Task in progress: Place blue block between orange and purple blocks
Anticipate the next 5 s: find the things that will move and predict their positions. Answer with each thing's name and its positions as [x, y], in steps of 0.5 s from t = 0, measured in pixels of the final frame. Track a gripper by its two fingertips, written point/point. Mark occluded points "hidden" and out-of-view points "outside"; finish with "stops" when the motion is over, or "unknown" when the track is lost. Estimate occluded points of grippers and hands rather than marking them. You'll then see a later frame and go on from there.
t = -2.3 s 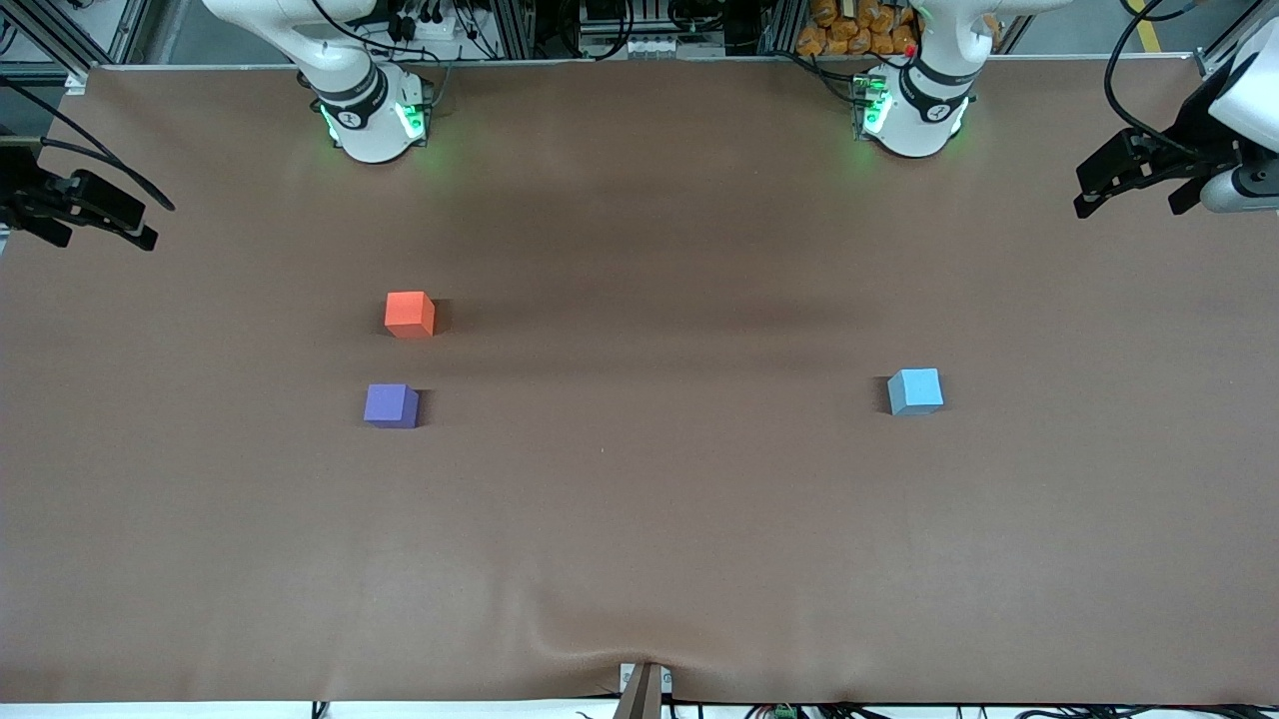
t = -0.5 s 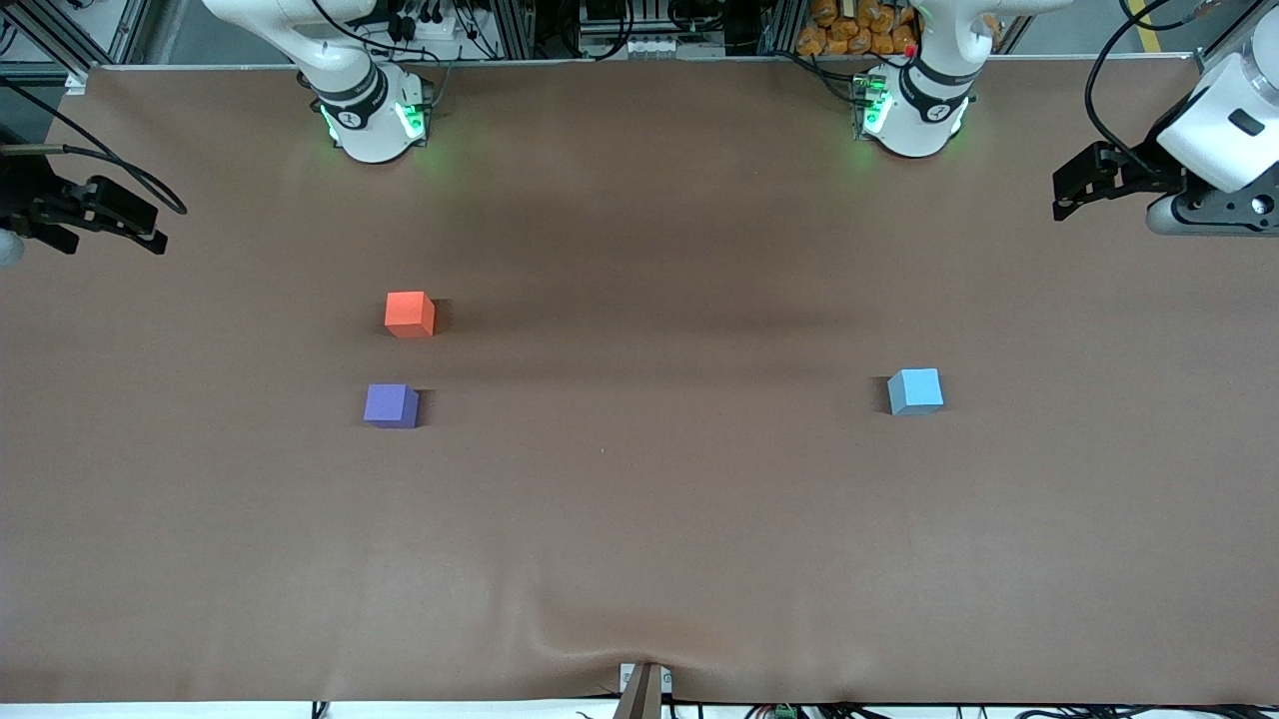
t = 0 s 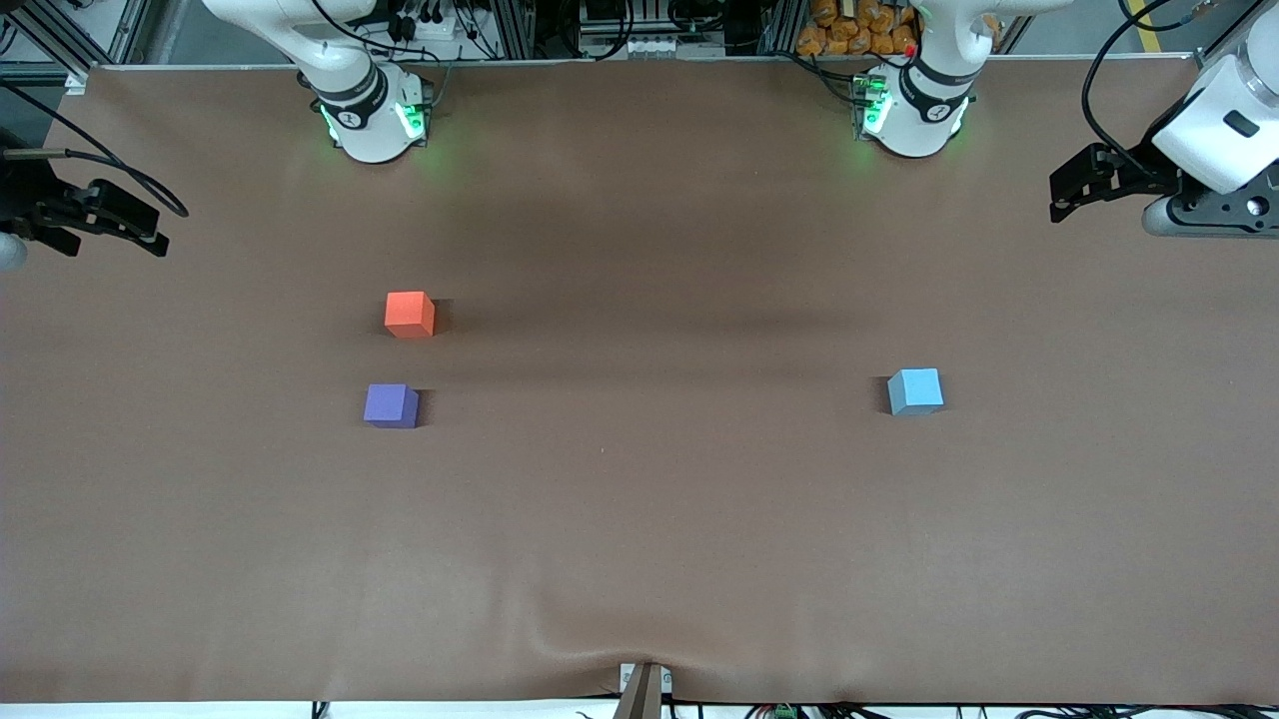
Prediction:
light blue block: [915, 391] [915, 391] [915, 391] [915, 391] [915, 391] [915, 391] [915, 391] [856, 390] [755, 378] [624, 356] [559, 353]
robot's left gripper: [1056, 216]/[1142, 218] [1082, 215]/[1170, 215] [1066, 231]/[1152, 227] [942, 330]/[1011, 334] [913, 367]/[970, 368] [906, 379]/[958, 377] [894, 391]/[942, 388] [866, 390]/[897, 391] [722, 357]/[753, 369] [574, 325]/[600, 342] [548, 339]/[576, 356]

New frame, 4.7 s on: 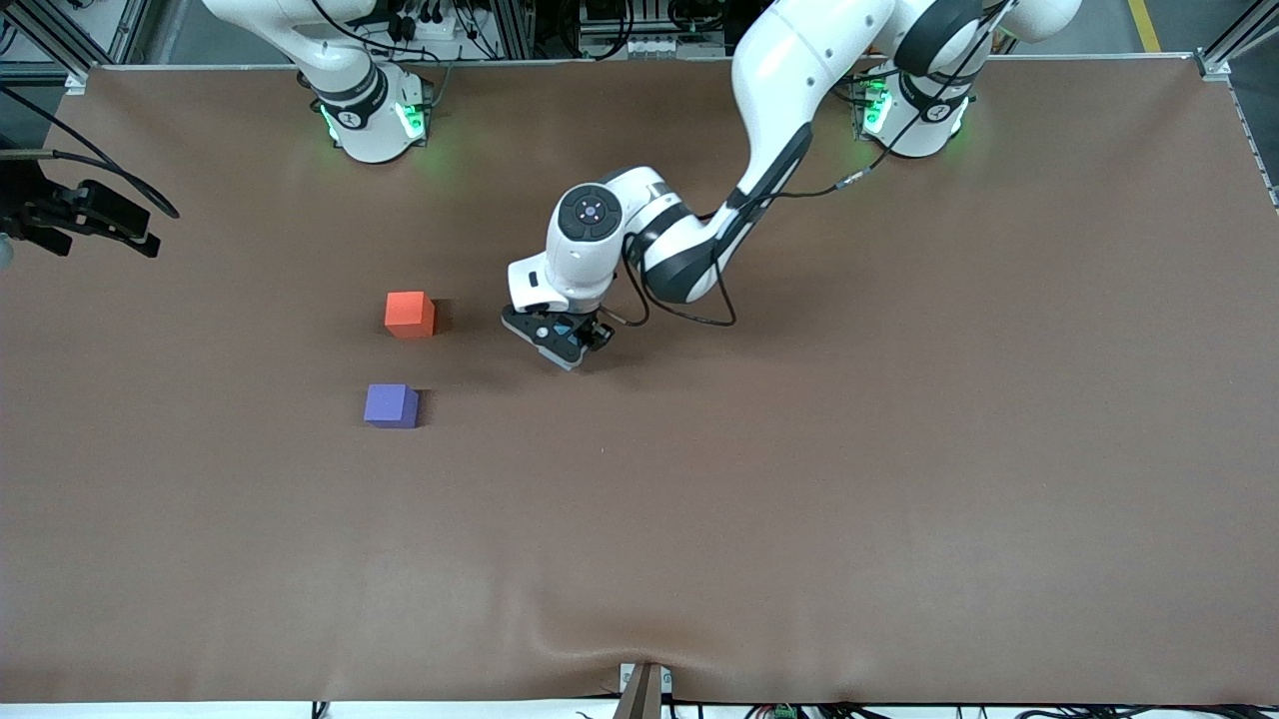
light blue block: [562, 346] [558, 359] [558, 359] [558, 359] [558, 359] [558, 359] [558, 359] [558, 359] [558, 359] [550, 356] [482, 342]
robot's left gripper: [551, 326]/[576, 342] [535, 334]/[578, 357] [604, 303]/[669, 323] [857, 340]/[936, 339] [1026, 347]/[1110, 330] [1085, 335]/[1169, 320] [1115, 309]/[1203, 293] [1100, 309]/[1187, 294] [1078, 307]/[1166, 295] [1088, 297]/[1177, 284] [1085, 307]/[1174, 295]
robot's right gripper: [73, 249]/[154, 250] [81, 255]/[161, 256] [130, 287]/[206, 287] [221, 287]/[286, 296] [343, 285]/[400, 311] [452, 307]/[498, 339] [524, 328]/[563, 362] [538, 335]/[575, 368] [537, 337]/[573, 369] [548, 351]/[570, 371] [474, 322]/[503, 340]

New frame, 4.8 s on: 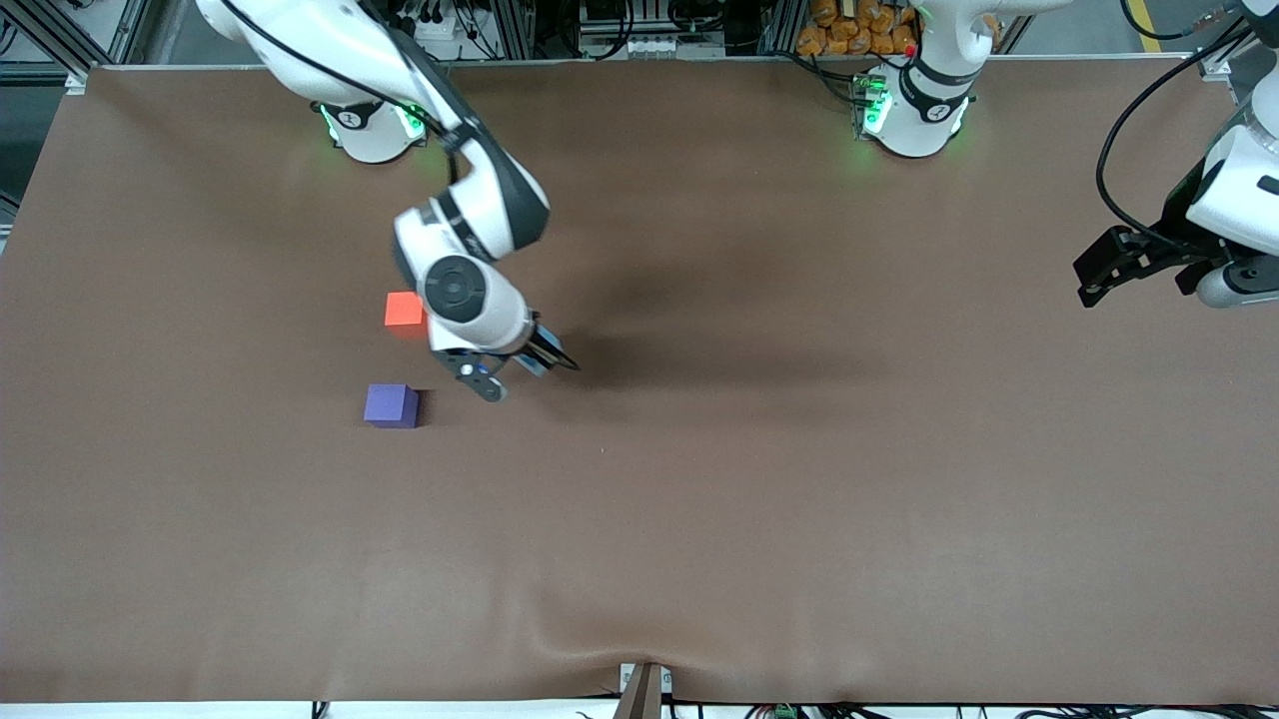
light blue block: [534, 350] [404, 332] [380, 345] [382, 354] [384, 356] [389, 359] stops
robot's right gripper: [521, 336]/[545, 355] [380, 325]/[412, 333] [359, 340]/[391, 343] [361, 348]/[392, 351] [365, 350]/[394, 352] [372, 355]/[401, 357] [379, 360]/[407, 362] [381, 361]/[408, 363] [372, 357]/[415, 364] [359, 346]/[412, 354] [272, 332]/[336, 343]

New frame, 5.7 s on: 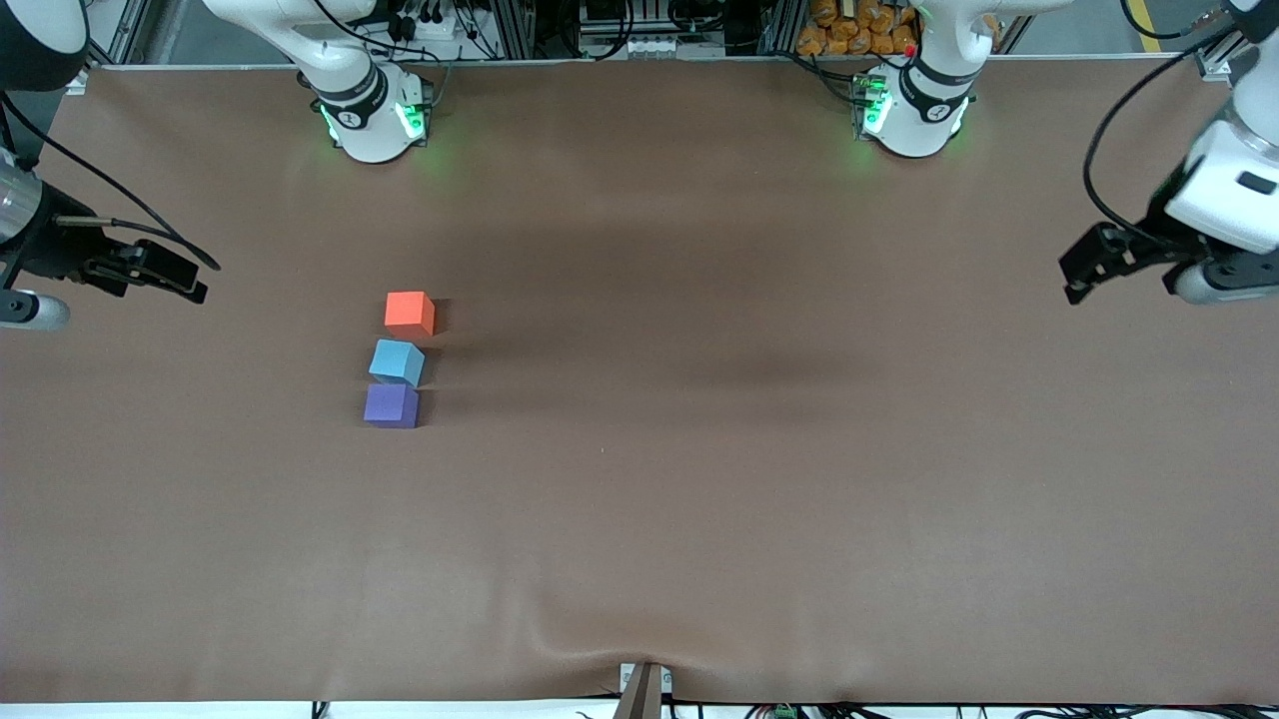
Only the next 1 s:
robot's left gripper: [1076, 300]/[1165, 289] [1027, 267]/[1113, 263] [1042, 240]/[1130, 242]

